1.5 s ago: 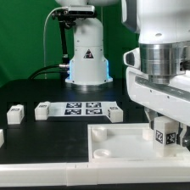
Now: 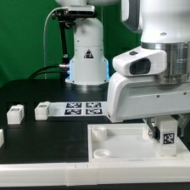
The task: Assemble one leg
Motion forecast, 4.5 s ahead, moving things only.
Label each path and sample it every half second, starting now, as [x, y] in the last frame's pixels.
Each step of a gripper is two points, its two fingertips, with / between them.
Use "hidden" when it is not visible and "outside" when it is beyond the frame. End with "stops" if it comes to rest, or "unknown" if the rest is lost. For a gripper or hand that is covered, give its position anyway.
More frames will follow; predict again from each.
white table leg with tags: [167, 137] [166, 137] [165, 137] [166, 137] [166, 137] [165, 137] [165, 137] [160, 137] [143, 135] [140, 135]
white square tabletop: [133, 145] [133, 145] [133, 145] [133, 145] [133, 145] [132, 145] [131, 145] [128, 144] [115, 138] [112, 141]
gripper: [158, 137]/[174, 135] [158, 135]/[174, 137] [160, 133]/[172, 139] [151, 132]/[183, 141] [147, 136]/[185, 137] [147, 140]/[179, 135] [156, 138]/[169, 137] [155, 137]/[171, 139] [137, 133]/[149, 138] [128, 129]/[153, 142]

